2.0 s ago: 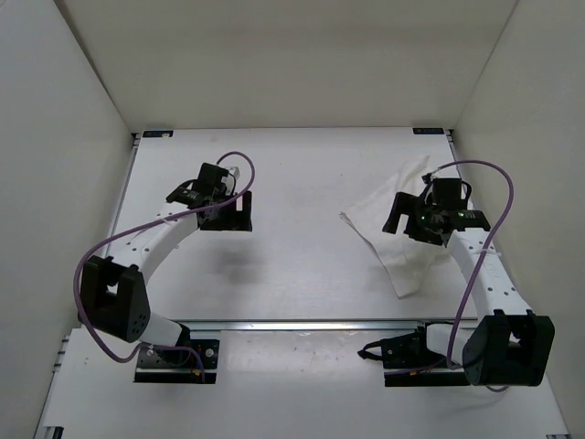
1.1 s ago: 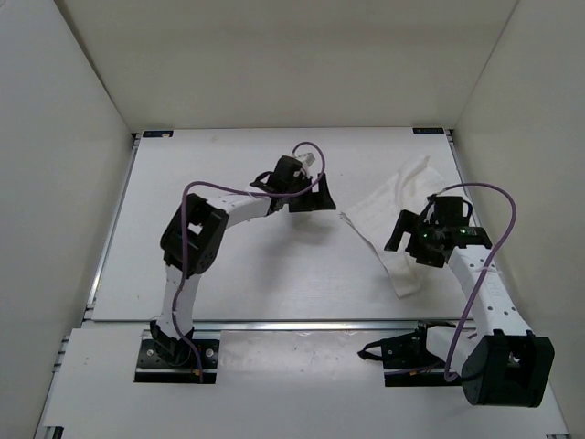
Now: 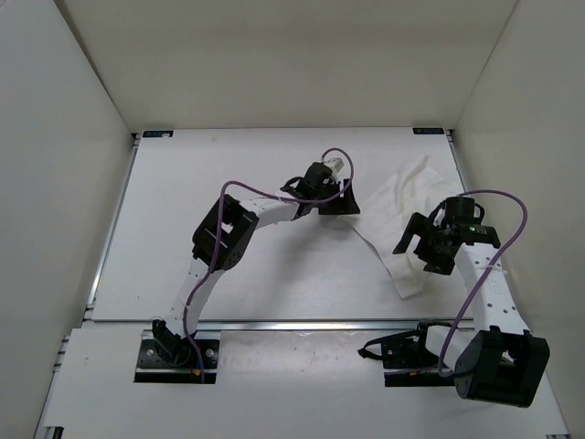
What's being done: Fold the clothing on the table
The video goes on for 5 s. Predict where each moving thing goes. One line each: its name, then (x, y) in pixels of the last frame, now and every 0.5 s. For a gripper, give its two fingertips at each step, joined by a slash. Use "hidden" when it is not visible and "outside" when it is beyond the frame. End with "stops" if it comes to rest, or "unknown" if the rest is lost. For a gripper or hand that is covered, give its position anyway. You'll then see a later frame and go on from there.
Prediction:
white pleated skirt: (409, 220) (409, 220) (390, 220) (360, 218) (351, 218) (350, 218) (349, 218) (335, 216) (302, 210) stops
robot's left gripper: (338, 214)/(357, 214) (338, 219)/(350, 219) (339, 218)/(339, 218) (289, 234)/(289, 234) (286, 245)/(286, 245) (285, 247)/(285, 247) (285, 247)/(285, 247) (278, 242)/(278, 242) (258, 260)/(258, 260) (254, 258)/(261, 256) (255, 258)/(271, 253)
robot's right gripper: (396, 253)/(423, 267) (394, 251)/(421, 265) (394, 251)/(420, 264) (378, 255)/(404, 265) (364, 293)/(385, 301) (373, 283)/(386, 289) (372, 291)/(374, 292) (382, 262)/(382, 262) (365, 243)/(365, 243) (360, 243)/(360, 243) (358, 244)/(358, 244)

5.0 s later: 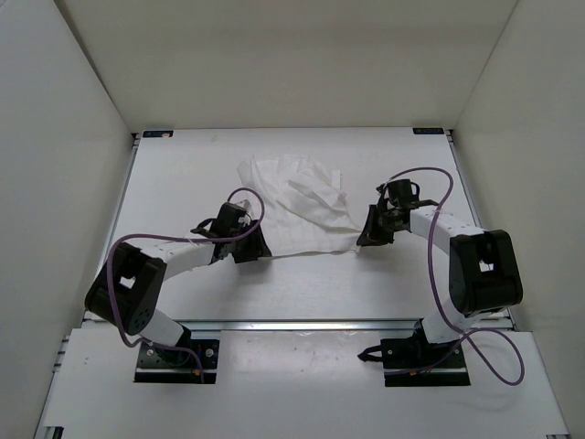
white pleated skirt: (300, 209) (299, 206) (305, 155) (310, 130) (309, 195) (317, 196) (322, 167) (313, 199) (307, 208) (305, 180) (305, 180)
robot's left gripper: (255, 258)/(271, 253) (262, 253)/(262, 253) (250, 92)/(250, 92) (247, 214)/(247, 214) (247, 224)/(247, 224) (267, 192)/(267, 192) (264, 182)/(264, 182) (250, 231)/(250, 231) (259, 200)/(259, 200) (248, 178)/(270, 167) (250, 188)/(271, 184)
robot's right gripper: (358, 244)/(358, 244) (356, 242)/(356, 242) (369, 92)/(369, 92) (356, 231)/(356, 231) (359, 232)/(359, 232) (363, 217)/(363, 217) (363, 180)/(363, 180) (353, 247)/(353, 247) (358, 215)/(358, 215) (356, 174)/(369, 179) (357, 180)/(374, 183)

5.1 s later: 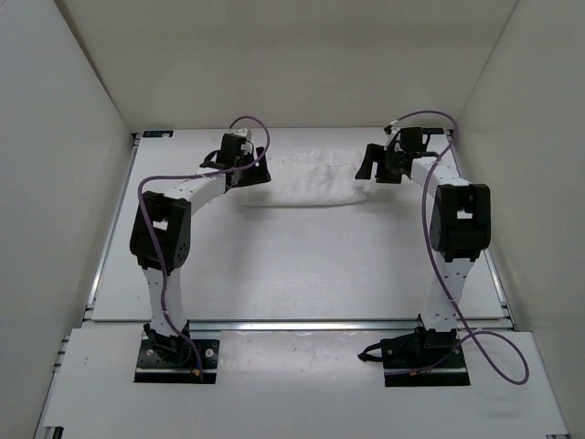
white pleated skirt: (305, 180) (305, 180) (307, 185) (311, 204) (311, 234) (315, 240) (317, 242) (316, 243) stops
robot's left gripper: (246, 182)/(270, 179) (249, 183)/(271, 181) (259, 190)/(264, 190) (269, 220)/(271, 220) (277, 250)/(279, 250) (297, 252)/(298, 252) (300, 251)/(302, 251) (287, 242)/(298, 237) (272, 235)/(272, 235) (274, 252)/(274, 252) (268, 237)/(268, 237)
robot's right gripper: (358, 178)/(375, 180) (354, 178)/(370, 179) (356, 185)/(356, 185) (365, 201)/(365, 201) (336, 218)/(336, 218) (301, 219)/(301, 219) (288, 225)/(297, 224) (333, 201)/(333, 201) (322, 249)/(322, 249) (293, 253)/(293, 253) (292, 260)/(292, 260)

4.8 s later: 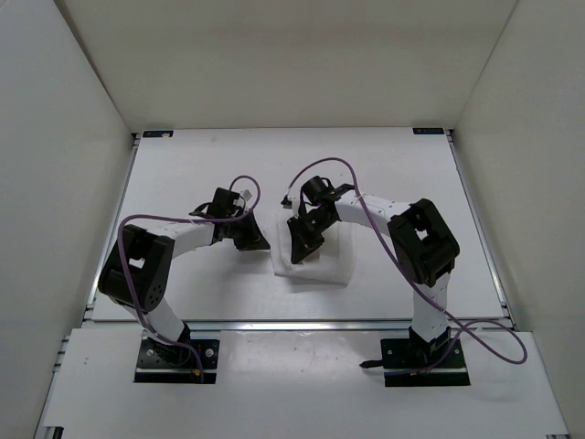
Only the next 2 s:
robot's left gripper: (268, 246)/(268, 246) (293, 224)/(293, 224) (308, 262)/(308, 262) (287, 270)/(294, 269) (229, 212)/(257, 209)
robot's right gripper: (292, 263)/(292, 263) (309, 209)/(309, 209) (355, 228)/(355, 228) (360, 219)/(363, 220) (360, 213)/(372, 214)

